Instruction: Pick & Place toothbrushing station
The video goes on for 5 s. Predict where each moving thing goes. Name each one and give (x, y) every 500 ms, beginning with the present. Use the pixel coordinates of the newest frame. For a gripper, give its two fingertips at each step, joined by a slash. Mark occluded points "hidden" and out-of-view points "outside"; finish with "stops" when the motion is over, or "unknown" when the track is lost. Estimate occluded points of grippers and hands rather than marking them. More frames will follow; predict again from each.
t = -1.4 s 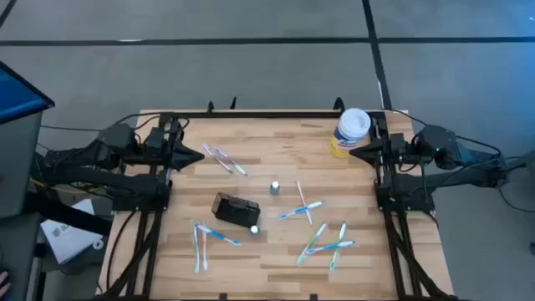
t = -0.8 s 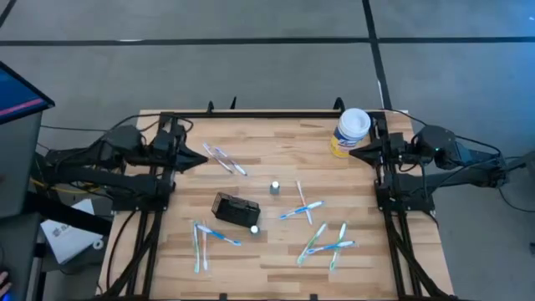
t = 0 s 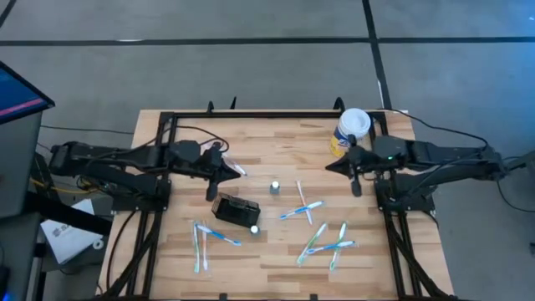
blue and white toothbrush: (302, 210) (302, 210) (302, 210) (302, 210) (302, 210) (302, 210) (302, 210) (302, 210) (298, 210) (287, 205) (271, 194)
robot's right gripper: (324, 169)/(324, 169) (317, 172)/(317, 172) (313, 191)/(313, 191) (304, 208)/(304, 202) (294, 214)/(293, 207) (293, 216)/(292, 208) (292, 217)/(291, 210) (290, 216)/(290, 212) (287, 214)/(287, 213) (275, 207)/(275, 207) (260, 191)/(260, 191)

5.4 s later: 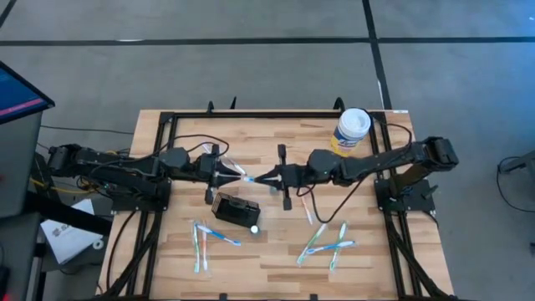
blue and white toothbrush: (260, 182) (257, 179) (256, 179) (256, 178) (255, 178) (255, 178) (253, 178) (245, 180) (237, 182) (230, 184) (224, 186)
robot's left gripper: (241, 175)/(241, 178) (249, 172)/(248, 182) (254, 171)/(253, 182) (252, 171)/(251, 182) (256, 170)/(255, 181) (261, 171)/(260, 182) (260, 177)/(260, 178) (261, 178)/(261, 179) (242, 181)/(242, 182) (229, 183)/(229, 185) (222, 183)/(222, 184)

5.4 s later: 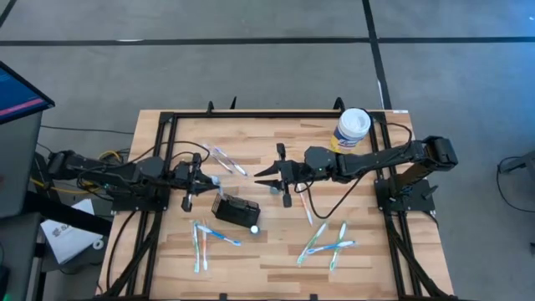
blue and white toothbrush: (218, 187) (218, 190) (220, 193) (222, 195) (224, 195) stops
robot's left gripper: (220, 185)/(220, 186) (220, 188)/(220, 189) (222, 190)/(221, 191) (225, 191)/(224, 192) (225, 189)/(225, 193) (226, 187)/(225, 193) (226, 185)/(225, 192) (228, 182)/(227, 189) (230, 190)/(229, 196) (226, 208)/(224, 213) (229, 225)/(227, 230)

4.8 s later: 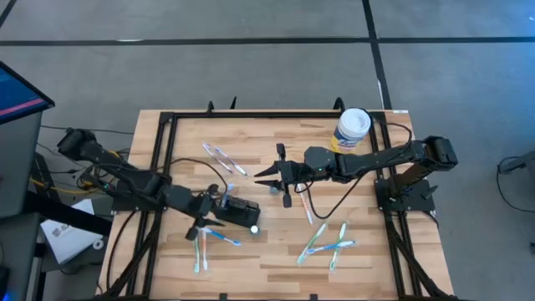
robot's left gripper: (227, 221)/(225, 226) (231, 225)/(229, 231) (227, 225)/(225, 231) (229, 230)/(228, 235) (220, 231)/(219, 235) (223, 230)/(222, 234) (228, 231)/(227, 235) (230, 235)/(229, 239) (230, 234)/(229, 239) (232, 234)/(229, 242) (231, 238)/(229, 245)

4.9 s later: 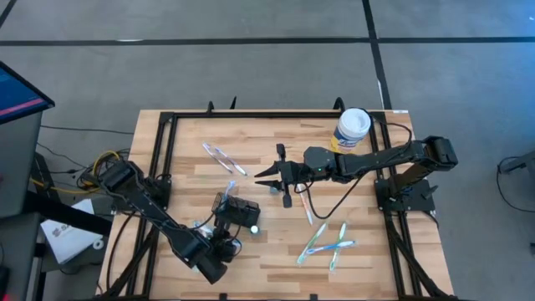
blue and white toothbrush: (218, 234) (218, 234) (218, 234) (218, 234) (220, 236) (221, 235) (221, 234) (223, 229) (224, 222) (221, 210) (221, 196)
robot's left gripper: (232, 238)/(230, 245) (232, 237)/(230, 244) (232, 239)/(231, 244) (232, 238)/(232, 241) (232, 240)/(232, 240) (233, 241)/(233, 241) (231, 238)/(231, 238) (228, 228)/(228, 228) (226, 219)/(226, 219) (219, 204)/(219, 204) (219, 186)/(219, 186)

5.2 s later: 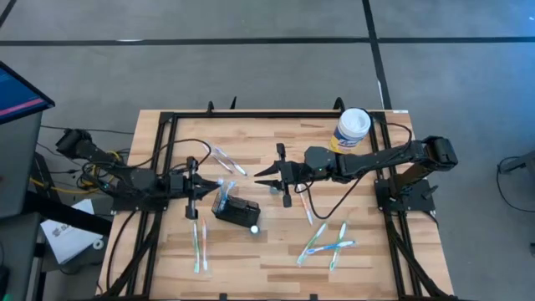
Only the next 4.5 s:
robot's left gripper: (221, 185)/(221, 185) (219, 185)/(219, 185) (215, 184)/(215, 184) (220, 182)/(220, 182) (224, 185)/(224, 185) (226, 188)/(226, 188) (228, 192)/(228, 192) stops

